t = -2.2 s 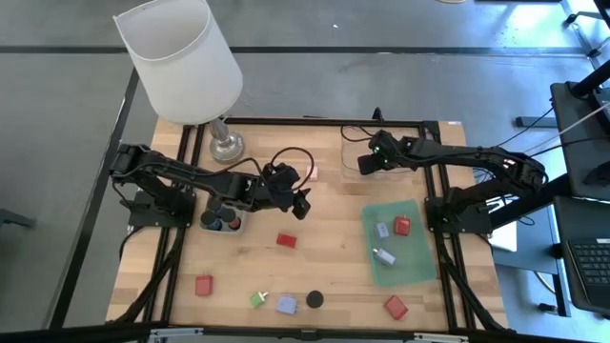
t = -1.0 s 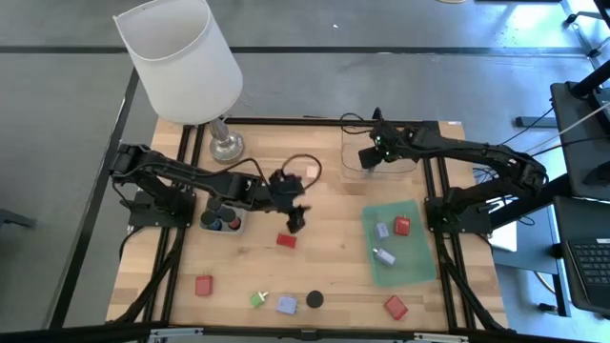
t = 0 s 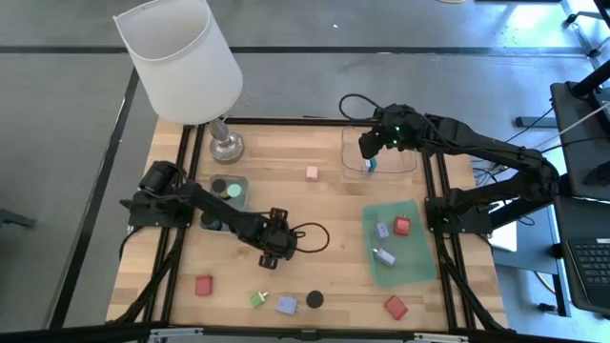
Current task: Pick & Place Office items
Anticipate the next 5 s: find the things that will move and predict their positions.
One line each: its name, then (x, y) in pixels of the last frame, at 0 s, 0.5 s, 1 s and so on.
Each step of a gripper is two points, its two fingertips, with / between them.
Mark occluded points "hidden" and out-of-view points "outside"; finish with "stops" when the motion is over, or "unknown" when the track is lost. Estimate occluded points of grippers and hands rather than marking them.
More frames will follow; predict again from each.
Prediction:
red eraser block: hidden hidden (305, 203) (315, 176) (315, 166) (312, 167) (312, 168) (315, 169) (313, 171) (318, 169) (320, 168)
robot's left gripper: (286, 232)/(283, 246) (285, 236)/(283, 246) (299, 202)/(302, 212) (311, 171)/(316, 181) (310, 162)/(316, 172) (307, 161)/(312, 170) (303, 165)/(308, 174) (310, 165)/(314, 175) (305, 170)/(310, 180) (314, 162)/(319, 172) (317, 166)/(321, 176)
robot's right gripper: (363, 134)/(373, 129) (363, 135)/(373, 130) (354, 143)/(363, 139) (334, 158)/(341, 152) (320, 175)/(327, 167) (316, 175)/(324, 167) (316, 175)/(324, 167) (317, 174)/(325, 166) (318, 170)/(326, 162) stops

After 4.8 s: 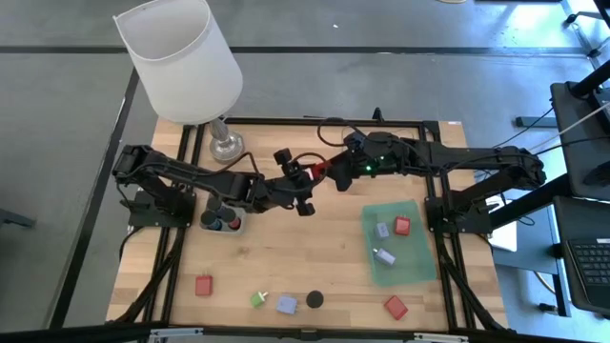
red eraser block: (320, 169) (320, 168) (329, 167) (353, 159) hidden hidden hidden hidden hidden hidden hidden
robot's right gripper: (319, 170)/(326, 163) (321, 167)/(323, 165) (324, 169)/(326, 167) (359, 157)/(362, 154) (390, 149)/(394, 147) (392, 149)/(396, 147) (385, 161)/(389, 160) (382, 157)/(385, 156) (380, 160)/(383, 159) stops

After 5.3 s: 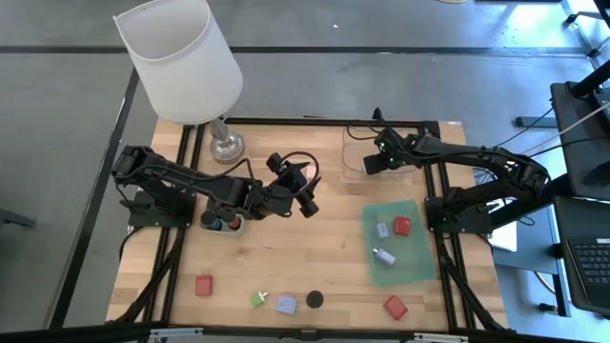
small pink charger: (312, 173) (312, 173) (312, 173) (312, 173) hidden hidden hidden hidden hidden (331, 168) (332, 174)
robot's left gripper: (310, 163)/(321, 177) (310, 163)/(320, 177) (310, 163)/(320, 177) (310, 167)/(321, 178) (307, 173)/(322, 179) (306, 163)/(322, 166) (305, 168)/(321, 173) (310, 172)/(319, 177) (334, 175)/(340, 182) (336, 162)/(337, 170) (340, 170)/(338, 180)
robot's right gripper: (379, 162)/(383, 161) (379, 161)/(384, 159) (378, 157)/(387, 155) (370, 133)/(381, 129) (359, 110)/(370, 106) (361, 121)/(370, 115) (364, 117)/(374, 111) (364, 123)/(374, 116) (362, 149)/(365, 137) (356, 175)/(352, 159) (343, 177)/(339, 160)

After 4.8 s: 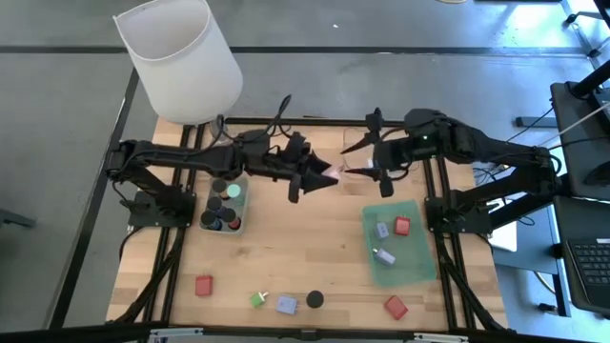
small pink charger: (332, 173) (332, 175) (332, 181) (339, 188) (362, 198) (398, 219) (391, 247) hidden hidden hidden hidden
robot's left gripper: (339, 171)/(338, 180) (340, 172)/(338, 181) (339, 179)/(336, 187) (339, 178)/(336, 187) (338, 153)/(338, 164) (334, 158)/(336, 168) (334, 169)/(335, 180) (334, 171)/(335, 182) (334, 174)/(335, 185) (322, 212)/(313, 225) (309, 249)/(297, 266)
robot's right gripper: (344, 170)/(341, 153) (335, 184)/(330, 166) (329, 196)/(323, 179) (328, 194)/(325, 183) (361, 199)/(358, 190) (402, 226)/(404, 218) (394, 254)/(396, 247) (392, 249)/(396, 244) (387, 245)/(394, 236) (393, 255)/(401, 243) (383, 246)/(389, 231)

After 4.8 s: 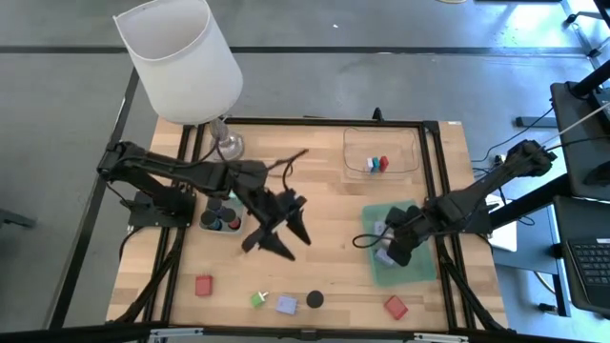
red wall charger: (204, 285) (204, 285) hidden hidden hidden hidden hidden hidden (304, 176) (302, 165) (303, 152)
robot's left gripper: (310, 243)/(296, 258) (287, 254)/(281, 271) (220, 269)/(233, 278) (201, 290)/(217, 294) (199, 289)/(216, 290) (193, 285)/(210, 286) (200, 283)/(215, 284) (256, 235)/(265, 237) (291, 180)/(299, 185) (306, 174)/(310, 183) (296, 140)/(297, 139)
robot's right gripper: (388, 249)/(395, 236) (376, 238)/(380, 221) (374, 231)/(378, 213) (371, 223)/(376, 205) (371, 219)/(375, 201) (372, 223)/(375, 205) (372, 223)/(374, 204) (359, 217)/(360, 197) (322, 194)/(325, 171) (321, 196)/(322, 167) (325, 171)/(340, 138)

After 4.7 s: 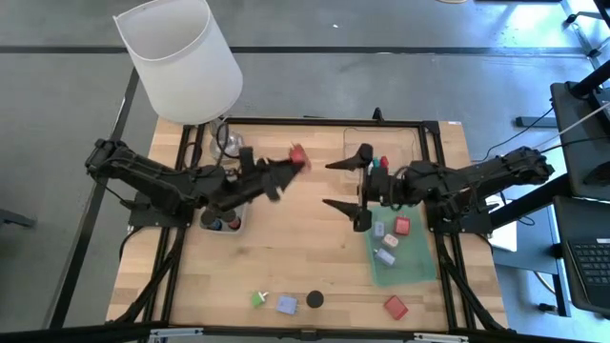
red wall charger: (300, 158) (305, 147) (310, 136) (310, 137) (310, 138) (314, 134) (356, 169) hidden hidden hidden hidden
robot's left gripper: (302, 160)/(305, 165) (301, 135)/(301, 134) (314, 139)/(311, 137) (314, 139)/(311, 137) (315, 140)/(312, 138) (315, 136)/(310, 135) (306, 124)/(303, 126) (310, 127)/(310, 130) (312, 130)/(311, 134) stops
robot's right gripper: (322, 198)/(325, 165) (319, 168)/(334, 135) (297, 160)/(313, 130) (302, 150)/(317, 126) (306, 143)/(314, 132) (313, 136)/(319, 128) (354, 173)/(358, 164) (407, 245)/(410, 237) (419, 276)/(421, 270) (416, 266)/(420, 261) (408, 261)/(416, 250)

